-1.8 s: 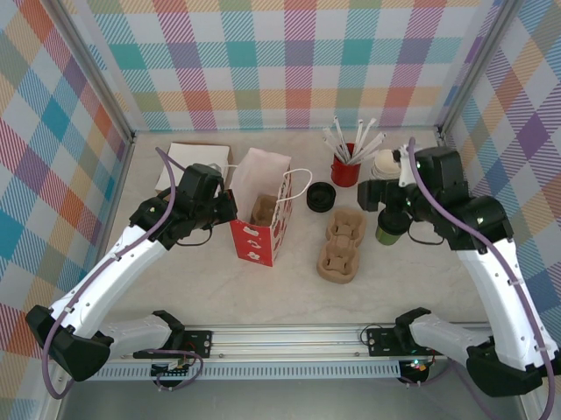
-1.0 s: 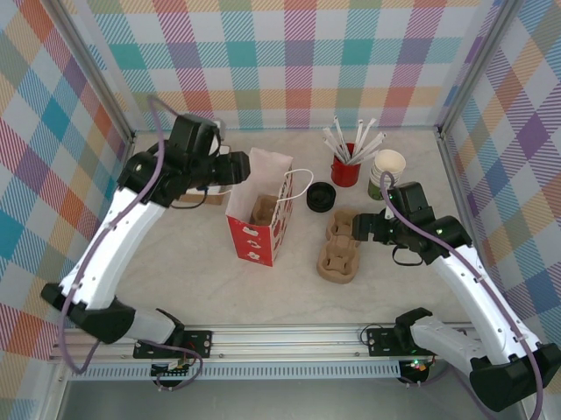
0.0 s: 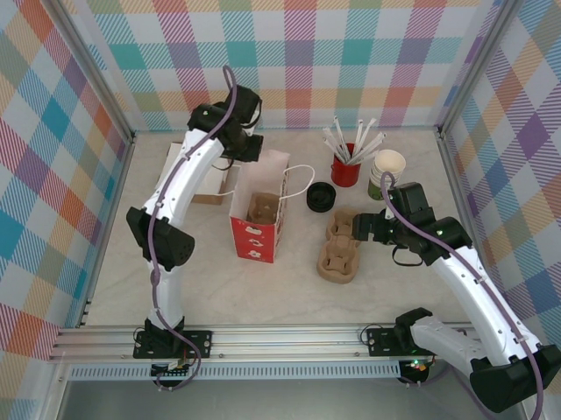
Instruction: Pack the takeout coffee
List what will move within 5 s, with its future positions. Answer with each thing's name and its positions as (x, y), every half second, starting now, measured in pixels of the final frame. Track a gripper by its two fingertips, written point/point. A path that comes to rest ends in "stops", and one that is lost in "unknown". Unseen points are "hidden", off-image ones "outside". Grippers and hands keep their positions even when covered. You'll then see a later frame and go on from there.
robot's left gripper: (247, 154)/(247, 154) (222, 164)/(222, 164) (214, 178)/(220, 174) (188, 168)/(220, 159) (209, 165)/(235, 165) (223, 167)/(229, 167) (227, 165)/(229, 165) stops
robot's right gripper: (358, 225)/(392, 227) (360, 223)/(395, 225) (366, 223)/(400, 226) (375, 223)/(409, 228) (372, 228)/(405, 233) (374, 233)/(407, 240) (376, 232)/(408, 239) (376, 221)/(407, 228) stops

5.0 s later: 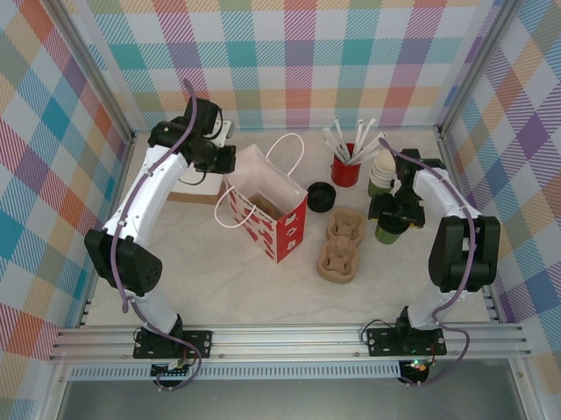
red and white paper bag: (267, 203) (267, 203) (268, 204) (272, 206) (274, 209) (275, 211) (274, 214) (275, 216) stops
green coffee cup with black lid: (391, 227) (391, 227) (392, 229) (392, 214) (356, 199) (303, 189) (282, 203) (279, 213) (280, 218) (281, 221) (282, 223)
brown pulp cup carrier: (267, 219) (267, 219) (269, 220) (272, 221) (273, 222) (274, 224) (274, 228) (275, 230) stops
robot's left gripper: (229, 166)/(230, 166) (229, 166)/(230, 166) (230, 166)/(231, 166) (233, 168)/(234, 168) (237, 169)/(238, 169) (240, 170)/(240, 170) (239, 174)/(240, 174) stops
robot's right gripper: (376, 220)/(406, 225) (377, 222)/(406, 227) (378, 225)/(405, 229) (386, 212)/(415, 216) (354, 187)/(385, 184) (290, 190)/(319, 181) (272, 201)/(301, 191) (261, 211)/(289, 201) (264, 217)/(291, 207) (271, 219)/(299, 210) (272, 224)/(298, 213)

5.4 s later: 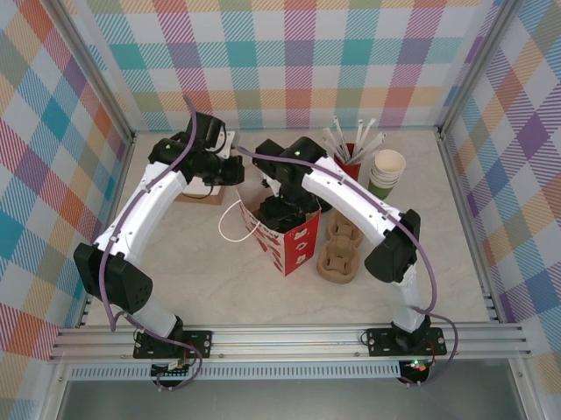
robot's right gripper: (273, 228)/(299, 216) (277, 236)/(301, 222) stops

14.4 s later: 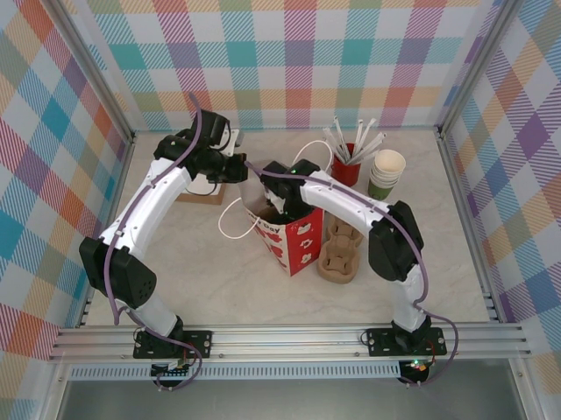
red and white paper bag: (281, 215) (283, 216) (284, 216) (283, 212) (278, 203) (273, 190) stops
green coffee cup with black lid: hidden hidden hidden (293, 234) (288, 226) (282, 214) stops
brown pulp cup carrier: (282, 231) (283, 231) (284, 230) (283, 227) (277, 219) (273, 207) stops
robot's left gripper: (245, 175)/(246, 175) (246, 176)/(247, 176) (246, 176)/(247, 176) (245, 174)/(246, 174) (241, 165)/(241, 165) (235, 148)/(239, 148) (216, 142)/(241, 140) (175, 181)/(207, 175) (168, 217)/(199, 207) (164, 219)/(195, 207) (163, 219)/(194, 207)
robot's right gripper: (277, 244)/(303, 230) (274, 232)/(303, 217) (275, 214)/(306, 199) (305, 197)/(340, 182) (371, 225)/(409, 224) (374, 235)/(412, 236) (368, 226)/(404, 224) (351, 198)/(386, 190) (335, 160)/(358, 153) (331, 150)/(347, 144) (328, 138)/(337, 134)

